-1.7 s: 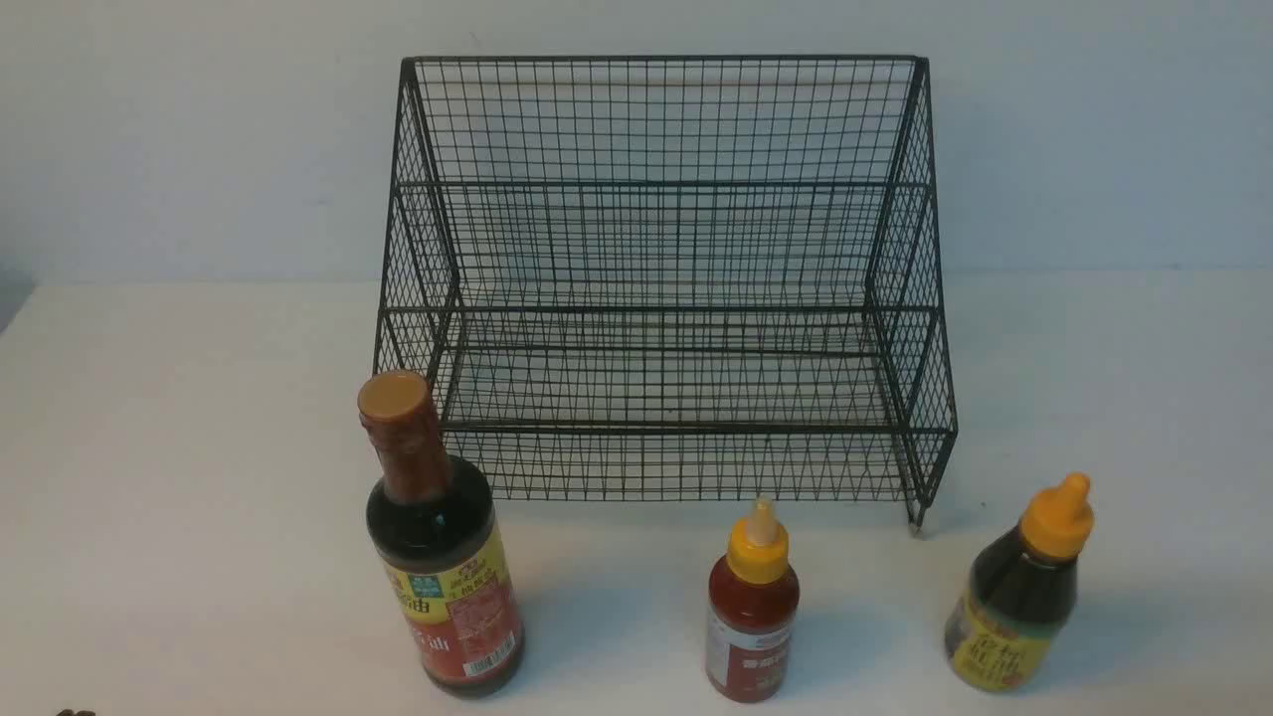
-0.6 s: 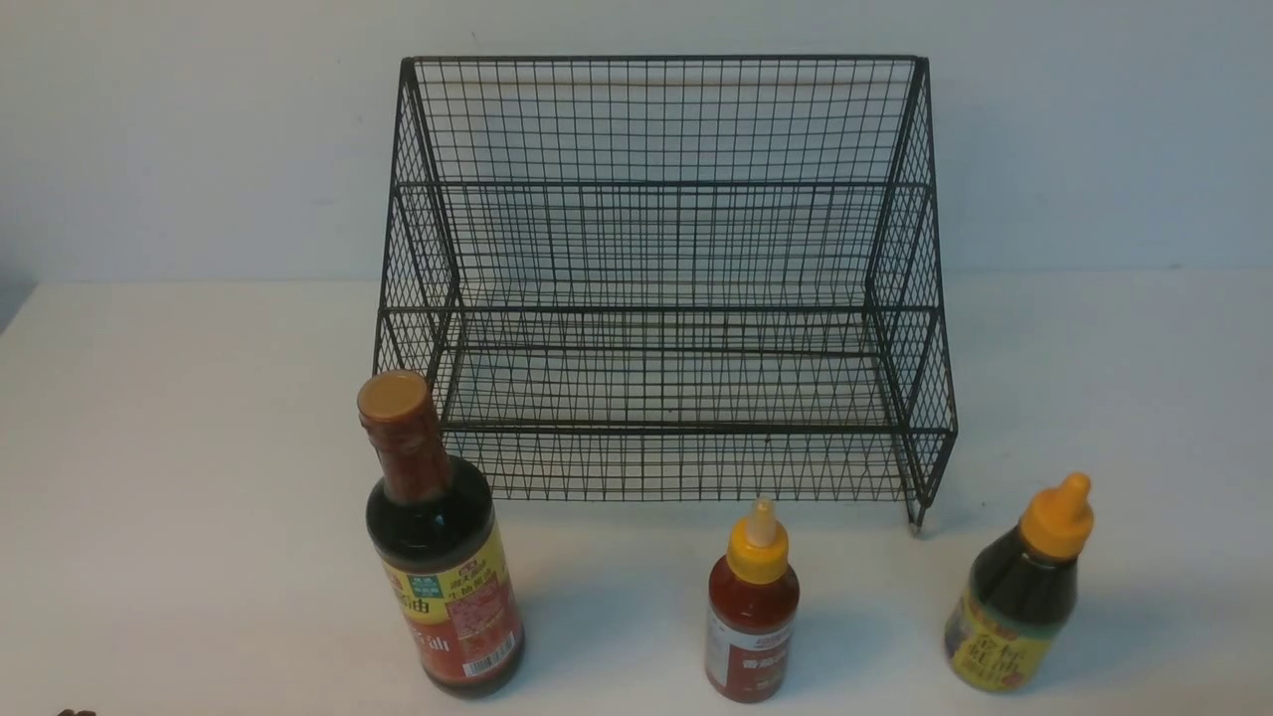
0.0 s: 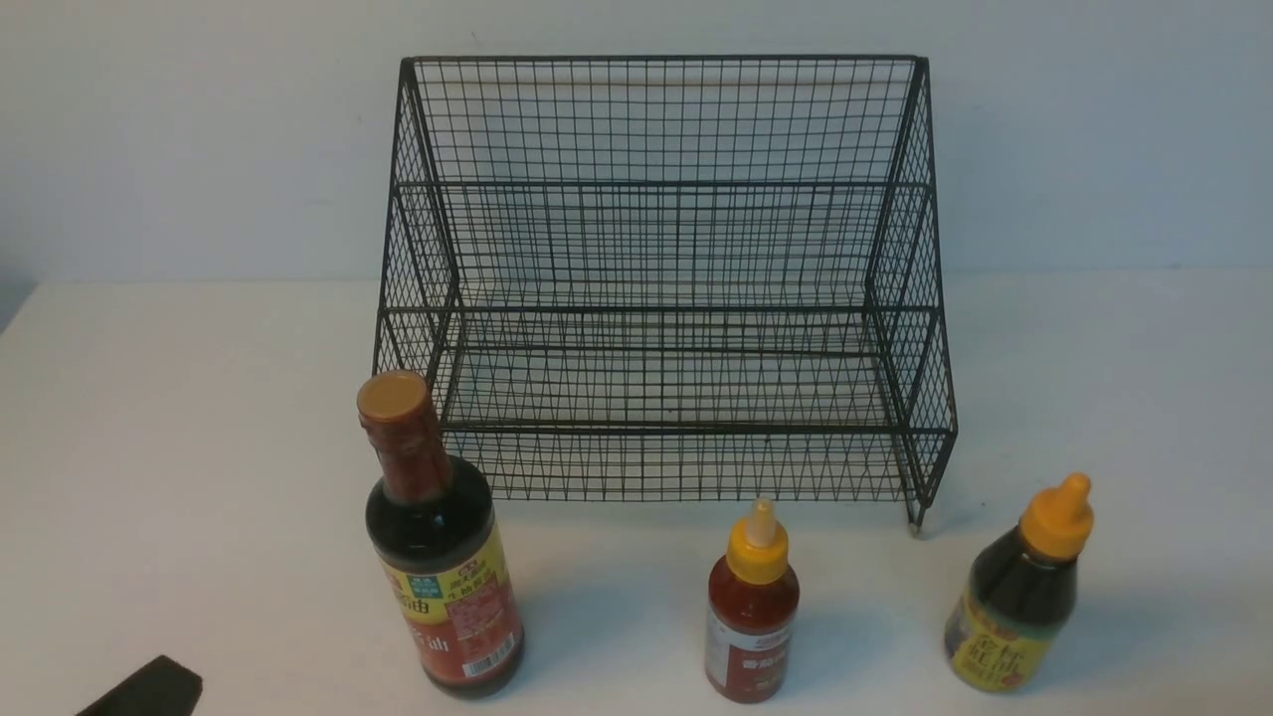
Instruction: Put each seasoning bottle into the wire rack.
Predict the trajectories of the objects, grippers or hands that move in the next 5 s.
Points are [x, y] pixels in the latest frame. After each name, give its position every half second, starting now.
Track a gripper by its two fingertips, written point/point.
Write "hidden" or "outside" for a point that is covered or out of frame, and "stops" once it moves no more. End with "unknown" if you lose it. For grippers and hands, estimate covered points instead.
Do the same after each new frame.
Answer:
tall soy sauce bottle with brown cap: [444, 545] [444, 545] [444, 545] [444, 545] [455, 548] [427, 256] [447, 230] [481, 288] [483, 316] [481, 327] [481, 328]
robot's left gripper: [139, 680]/[139, 680] [90, 568]/[102, 573] [216, 405]/[328, 461] [365, 395]/[441, 462] [408, 390]/[441, 416] outside outside/[452, 8] [468, 108]/[496, 130] [465, 156]/[491, 178] [455, 154]/[491, 184] [344, 83]/[407, 126]

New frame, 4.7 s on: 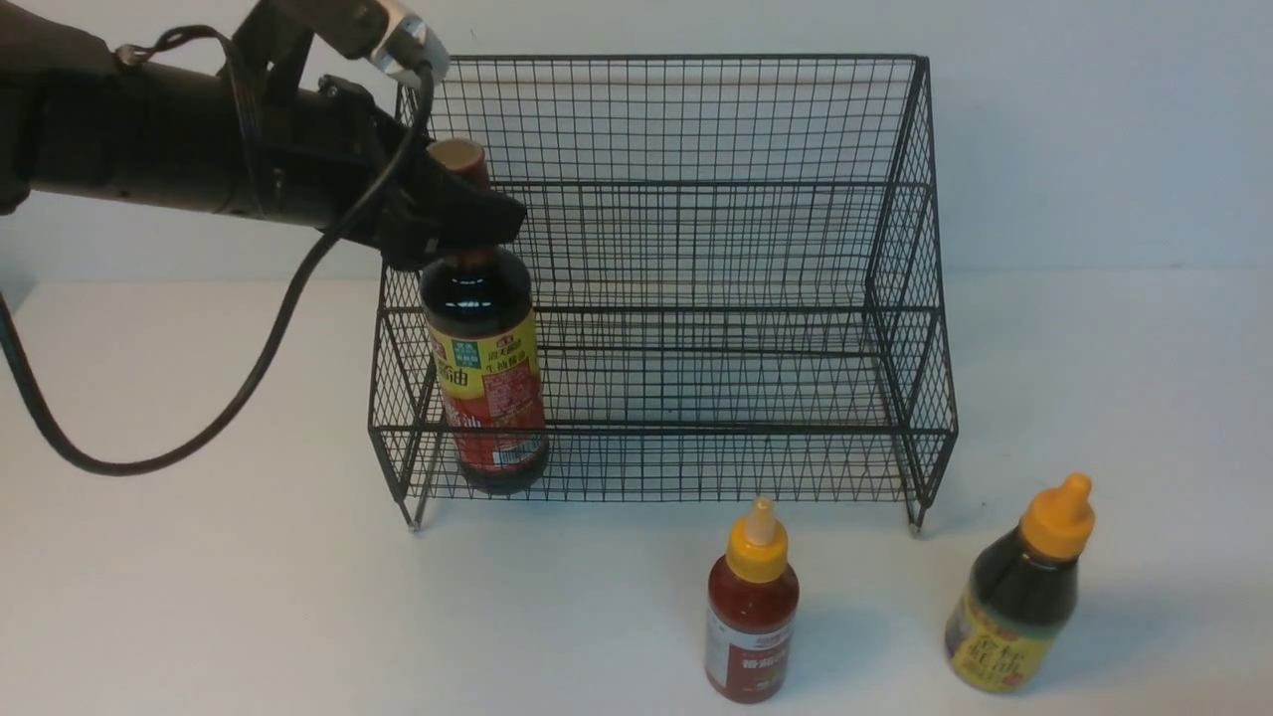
dark sauce squeeze bottle with orange cap: [1018, 591] [1018, 591] [1018, 591] [1018, 591] [1018, 591] [1018, 591] [1018, 494] [1018, 397] [927, 361] [877, 365] [866, 382]
robot's left gripper: [441, 136]/[492, 179] [278, 102]/[333, 135] [88, 101]/[107, 105] [110, 229]/[110, 229] [226, 495]/[226, 495] [193, 629]/[193, 629] [207, 645]/[207, 645] [219, 662]/[219, 662] [219, 665]/[219, 665] [221, 675]/[221, 675] [222, 680]/[222, 680]
robot's right gripper: outside outside outside outside outside [1073, 575]/[1139, 549] [1026, 549]/[1083, 529] [1079, 417]/[1130, 396] [900, 262]/[938, 240] [874, 333]/[908, 311] [868, 342]/[905, 318]

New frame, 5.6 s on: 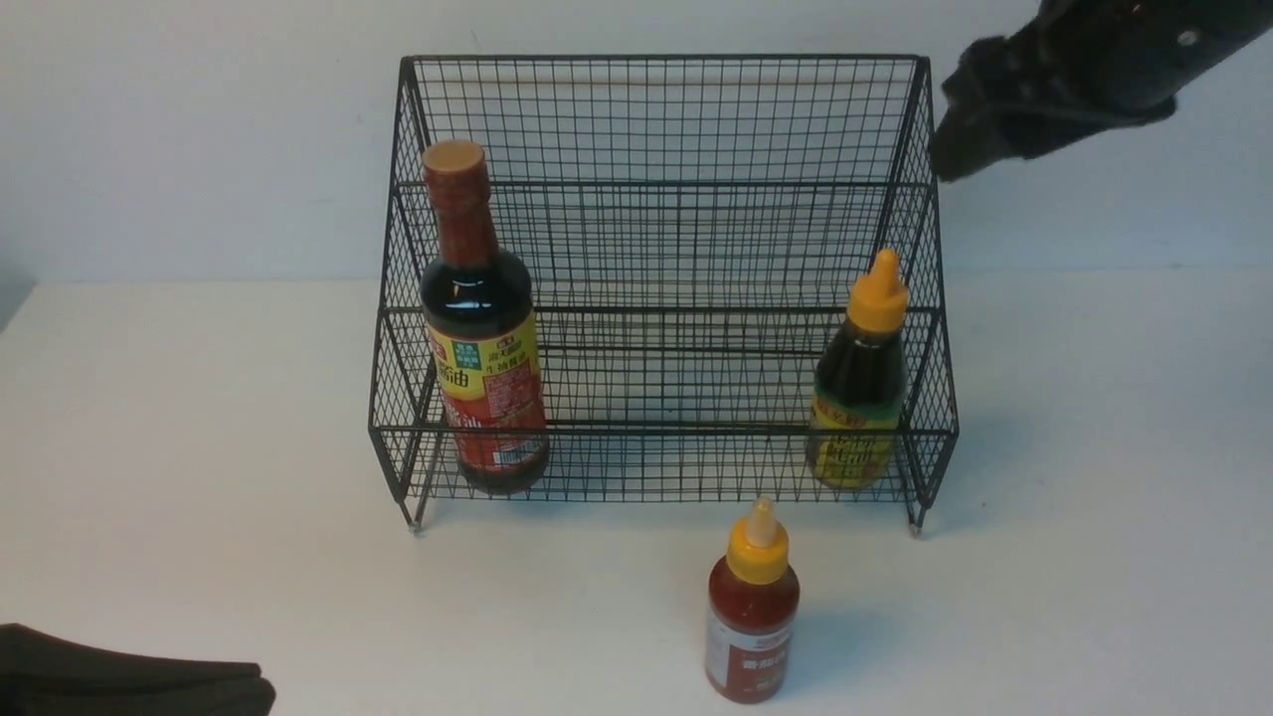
red sauce squeeze bottle with yellow cap: [752, 609] [752, 609] [752, 609] [752, 609] [741, 586] [739, 475] [745, 334] [718, 332] [716, 376] [730, 384] [730, 384]
robot's right gripper: [942, 162]/[1012, 145] [839, 458]/[907, 434] [737, 597]/[813, 545] [717, 601]/[798, 544] [738, 603]/[778, 574] [698, 372]/[746, 344] [752, 269]/[802, 248] [703, 293]/[747, 279] [697, 342]/[739, 326] [712, 347]/[755, 334] [707, 341]/[783, 318]

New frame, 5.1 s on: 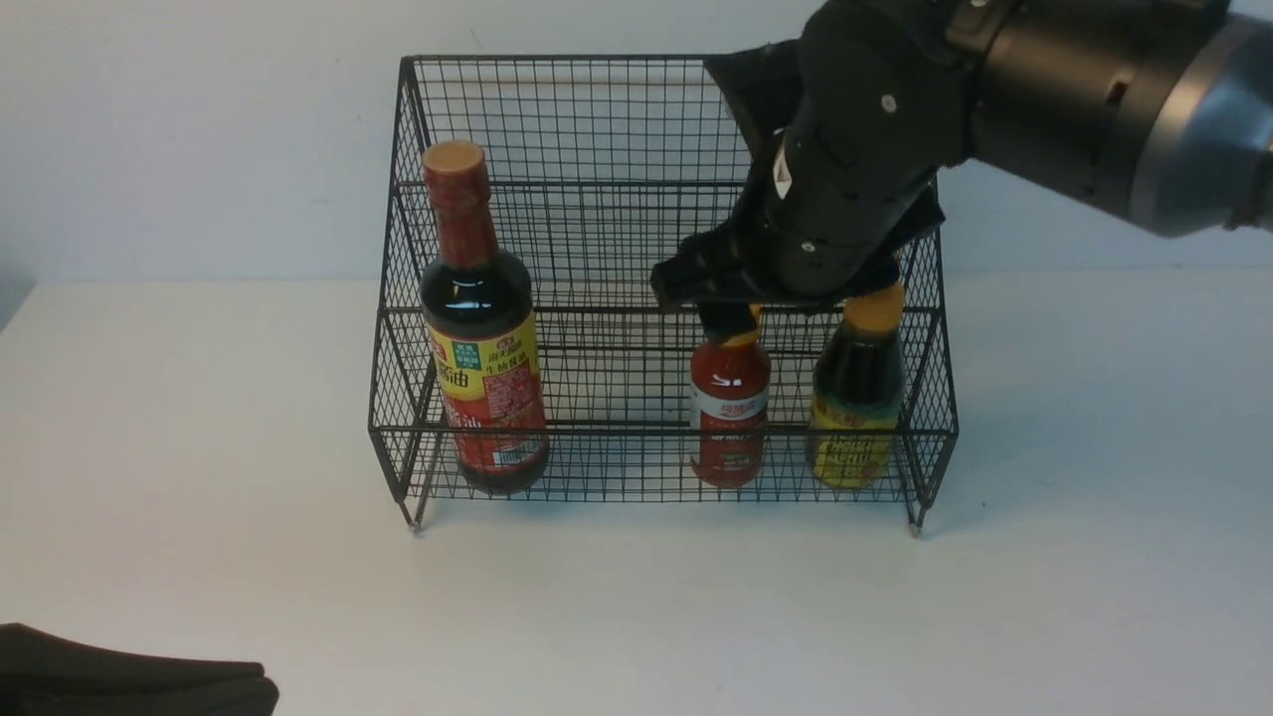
robot's left gripper: [221, 687]/[221, 687] [231, 683]/[231, 683] [229, 683]/[229, 683] [229, 683]/[229, 683] [229, 683]/[229, 683] [214, 621]/[214, 621] [214, 619]/[214, 619] [214, 617]/[214, 618] [213, 618]/[213, 618] [217, 611]/[217, 611] [98, 377]/[98, 377]
robot's right gripper: [714, 331]/[795, 307] [805, 90]/[874, 74] outside outside outside outside outside outside outside stops

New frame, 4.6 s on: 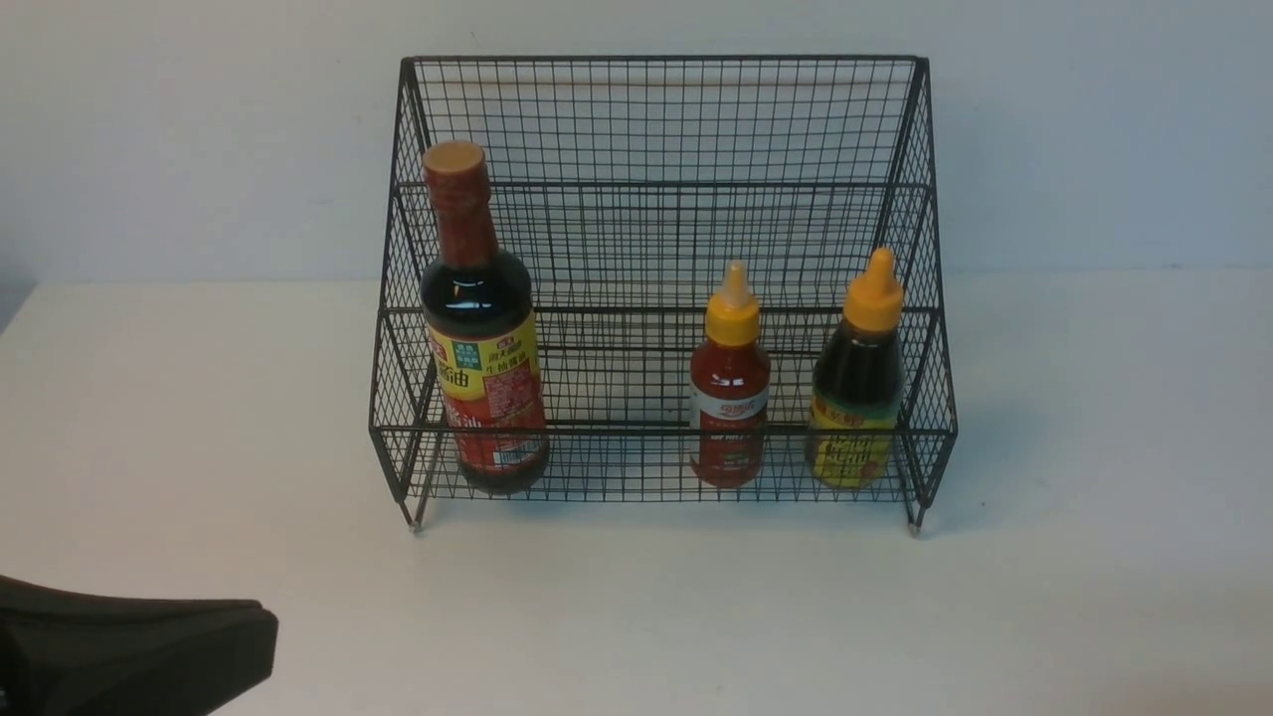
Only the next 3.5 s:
robot's left gripper: [220, 618]/[220, 618] [74, 349]/[74, 349] [32, 671]/[32, 671] outside outside outside outside unknown

